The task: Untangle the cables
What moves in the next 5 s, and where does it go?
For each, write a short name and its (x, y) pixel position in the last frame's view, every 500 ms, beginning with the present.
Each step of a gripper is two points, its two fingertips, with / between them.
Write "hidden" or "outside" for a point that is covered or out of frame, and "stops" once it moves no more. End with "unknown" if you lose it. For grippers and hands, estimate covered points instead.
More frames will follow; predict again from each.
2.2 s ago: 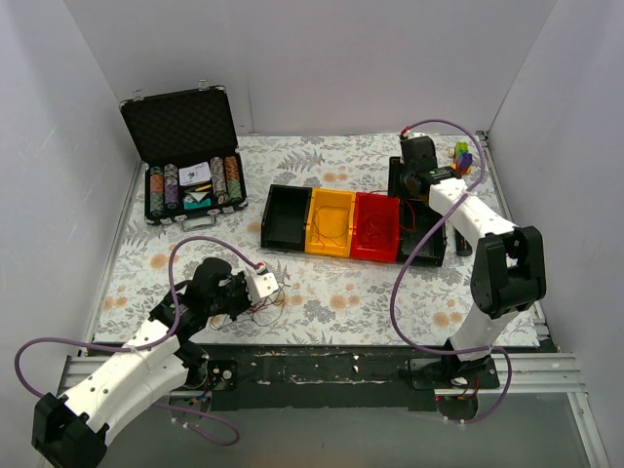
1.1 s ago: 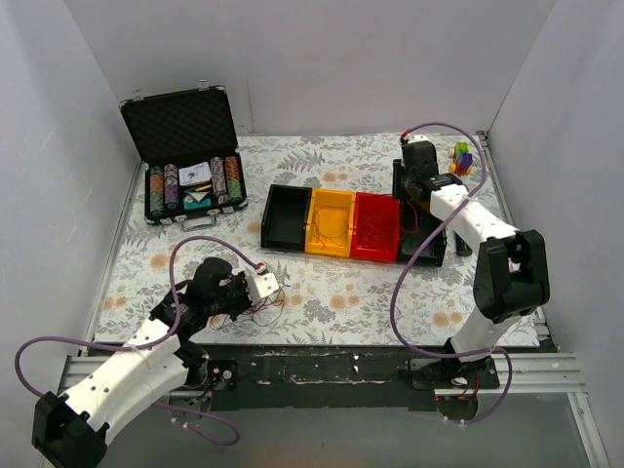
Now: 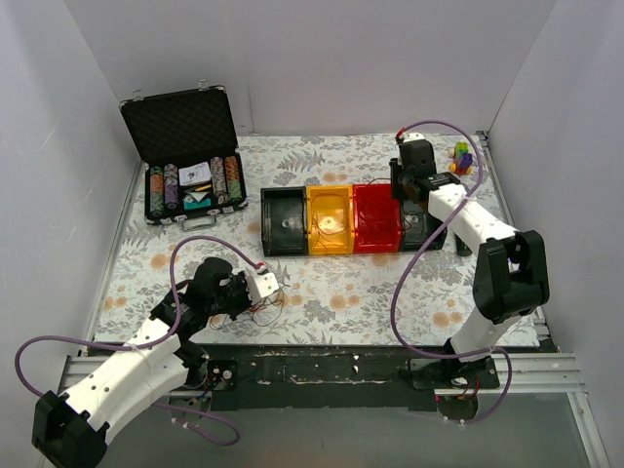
row of black, yellow and red bins: (353, 219) (354, 227) (354, 233) stops
thin red cable: (382, 213) (381, 222) (380, 228) (380, 228) (380, 228) (380, 228) (380, 227) (381, 222) (369, 221) (371, 228) (373, 235)
robot's right gripper: (394, 191)/(402, 190) (394, 201)/(402, 200) (396, 209)/(404, 209) (387, 197)/(409, 195) (385, 200)/(405, 197) (389, 199)/(403, 198) (400, 200)/(400, 200) (391, 183)/(391, 183) (367, 188)/(367, 188) (347, 185)/(347, 185) (385, 207)/(385, 207)

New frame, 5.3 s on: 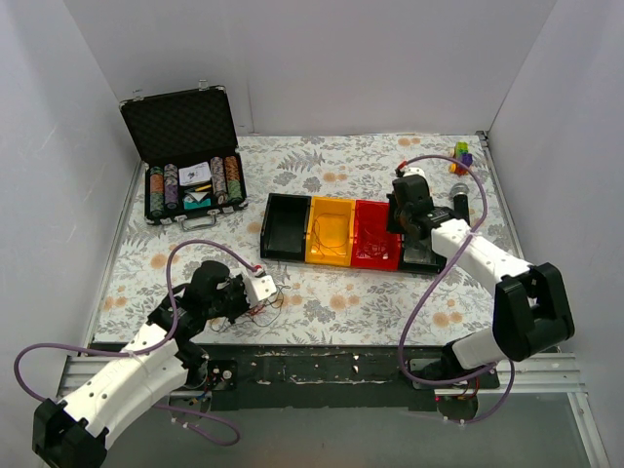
thin brown cable: (257, 304) (257, 304) (257, 304) (257, 304) (257, 304) (257, 304) (257, 302) (270, 287) (287, 265) (318, 218) (345, 160)
kinked dark brown cable: (253, 308) (254, 308) (255, 307) (256, 307) (256, 307) (256, 307) (256, 307) (253, 309) (249, 310) (244, 312) (242, 313)
thin black cable: (253, 310) (253, 310) (253, 310) (253, 310) (253, 310) (253, 310) (252, 309) (249, 310) (246, 310) (241, 312) (239, 313)
thin black cable: (259, 308) (259, 308) (258, 308) (257, 308) (256, 308) (255, 308) (254, 308) (251, 309) (248, 310) (243, 312) (241, 313)
robot's left gripper: (255, 298)/(256, 301) (257, 295)/(259, 301) (260, 284)/(264, 294) (252, 288)/(257, 297) (246, 279)/(255, 290) (239, 279)/(253, 293) (242, 282)/(252, 297) (247, 295)/(249, 298) (244, 299)/(245, 303) stops
robot's right gripper: (390, 223)/(390, 223) (386, 227)/(386, 227) (385, 201)/(399, 201) (341, 223)/(361, 218) (300, 299)/(315, 280) (282, 301)/(291, 281) (279, 283)/(279, 283) (309, 250)/(309, 250) (358, 210)/(358, 210) (398, 130)/(398, 130) (446, 45)/(446, 45)

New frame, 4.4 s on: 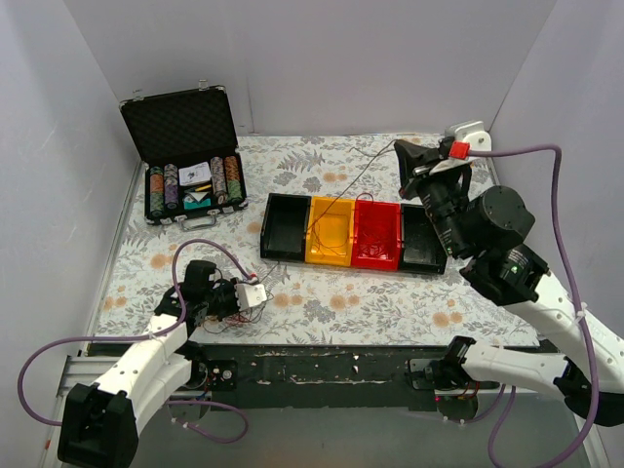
thin brown cable: (314, 226) (343, 164) (359, 139) (422, 116) (438, 102) (375, 102) (322, 103) (317, 104) (313, 107) (301, 108) (281, 137)
robot's right gripper: (398, 140)/(398, 140) (432, 55)/(432, 55) outside outside outside outside outside outside outside outside (280, 42)/(280, 42)

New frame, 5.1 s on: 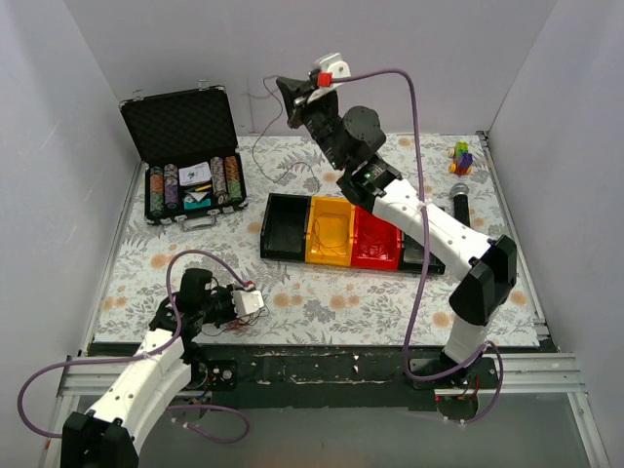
thin brown cable: (276, 148) (275, 177) (275, 203) (278, 209) (282, 215) (285, 220) stops
robot's left gripper: (240, 303)/(241, 307) (241, 303)/(242, 307) (241, 303)/(242, 308) (240, 304)/(242, 308) (240, 304)/(242, 308) (244, 297)/(246, 303) (247, 280)/(251, 289) (244, 278)/(250, 289) (232, 246)/(254, 275) (219, 247)/(239, 265) (219, 254)/(238, 274)
robot's right gripper: (279, 77)/(279, 77) (275, 124)/(275, 124) (287, 176)/(287, 176) (285, 181)/(285, 181) (281, 194)/(281, 194) (284, 215)/(284, 215) (278, 205)/(298, 196) (286, 258)/(306, 245) (266, 298)/(283, 282) (236, 294)/(249, 284) (244, 280)/(244, 280)

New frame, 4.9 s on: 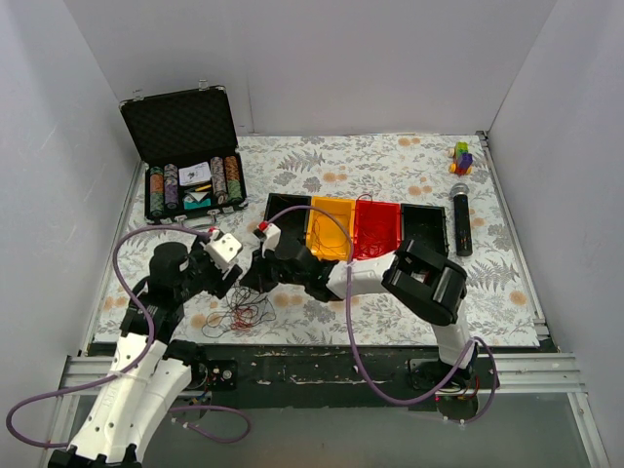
kinked dark brown cable: (246, 311) (267, 308) (284, 302) (293, 293) (300, 286) (309, 258) (318, 231) (341, 183) (378, 110) (345, 116) (293, 157)
thin black cable: (242, 312) (267, 307) (286, 301) (290, 293) (296, 289) (297, 282) (297, 275) (298, 271) (298, 280) stops
thin black cable: (243, 313) (265, 309) (281, 305) (284, 297) (291, 295) (291, 292) (290, 288) (288, 288) (283, 293) (282, 296) (283, 298)
robot's left gripper: (218, 252)/(237, 270) (236, 276)/(249, 300) (257, 270)/(267, 296) (255, 264)/(265, 293) (287, 298)/(284, 328) (297, 291)/(296, 314) (291, 298)/(290, 303) (279, 309)/(278, 312) (272, 319)/(272, 321) (275, 307)/(275, 312) (278, 297)/(278, 303)
robot's right gripper: (241, 281)/(241, 281) (278, 275)/(278, 275) (294, 277)/(294, 277) (308, 262)/(308, 262) (309, 266)/(309, 266) (306, 265)/(306, 265) (311, 212)/(311, 212) (368, 122)/(368, 122) (427, 15)/(427, 15) (346, 49)/(346, 49) (291, 102)/(291, 102)

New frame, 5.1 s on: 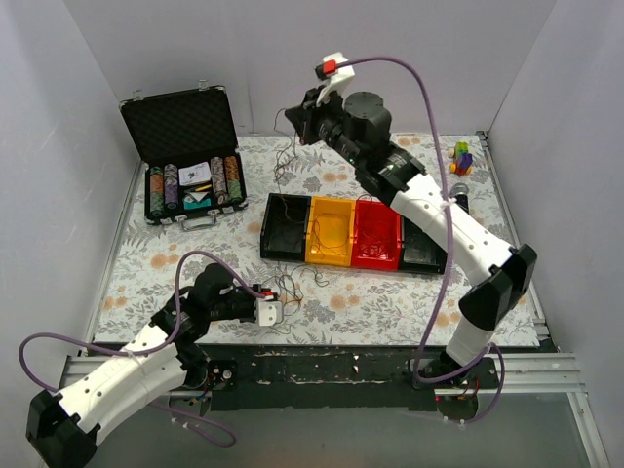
kinked dark brown cable: (286, 163) (287, 197) (287, 216) stops
thin black cable: (297, 283) (297, 283) (297, 283) (297, 283) (297, 283) (296, 285) (294, 288) (306, 264) (371, 185) (426, 134) (577, 76)
thin black cable: (283, 298) (283, 298) (283, 298) (283, 298) (283, 298) (283, 300) (283, 302) (282, 292) (304, 270) (314, 249) (272, 302)
robot's left gripper: (278, 296)/(278, 303) (275, 294)/(276, 301) (274, 294)/(275, 301) (273, 293)/(274, 300) (271, 297)/(272, 311) (272, 305)/(272, 312) (271, 307)/(271, 310) (264, 310)/(264, 313) (261, 310)/(261, 312) stops
robot's right gripper: (286, 111)/(286, 111) (282, 160)/(282, 160) (284, 209)/(284, 209) (280, 222)/(284, 220) (291, 216)/(313, 207) (289, 298)/(309, 285) (286, 289)/(288, 287) (317, 236)/(317, 236) (413, 154)/(413, 154) (488, 88)/(488, 88) outside

